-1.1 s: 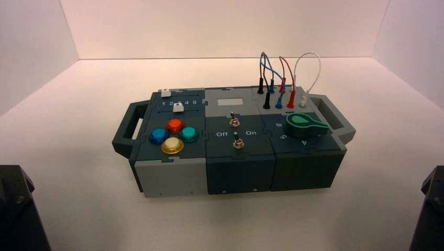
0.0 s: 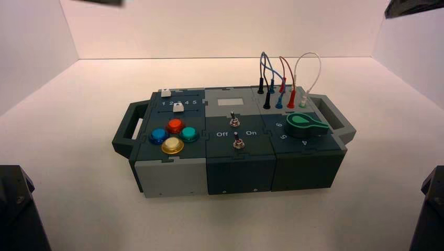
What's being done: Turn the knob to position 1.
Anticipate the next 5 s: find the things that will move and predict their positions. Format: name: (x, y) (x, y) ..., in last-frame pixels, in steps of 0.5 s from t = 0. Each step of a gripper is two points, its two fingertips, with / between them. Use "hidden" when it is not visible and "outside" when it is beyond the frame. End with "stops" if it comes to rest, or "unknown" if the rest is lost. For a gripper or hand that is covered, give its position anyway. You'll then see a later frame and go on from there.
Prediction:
robot's left gripper: outside (154, 36)/(154, 36) (159, 38)/(159, 38) stops
robot's right gripper: (401, 5)/(401, 5) (391, 16)/(392, 16) (375, 62)/(375, 62) (352, 108)/(353, 109) (341, 121)/(341, 121) (337, 131)/(338, 131) (335, 132)/(335, 132) (329, 137)/(329, 137) (324, 135)/(325, 135) (323, 130)/(324, 131) (318, 123)/(319, 123)

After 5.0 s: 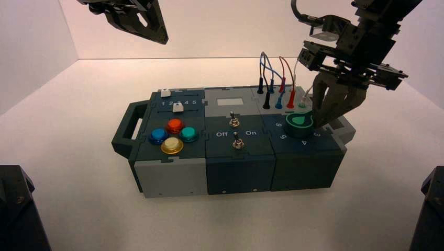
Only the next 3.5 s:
robot's right gripper: (318, 123)/(319, 123) (314, 120)/(315, 120) (309, 118)/(310, 118) (305, 116)/(306, 116) (301, 114)/(302, 114) (299, 112)/(299, 112) (296, 113)/(296, 113) (303, 115)/(303, 115)

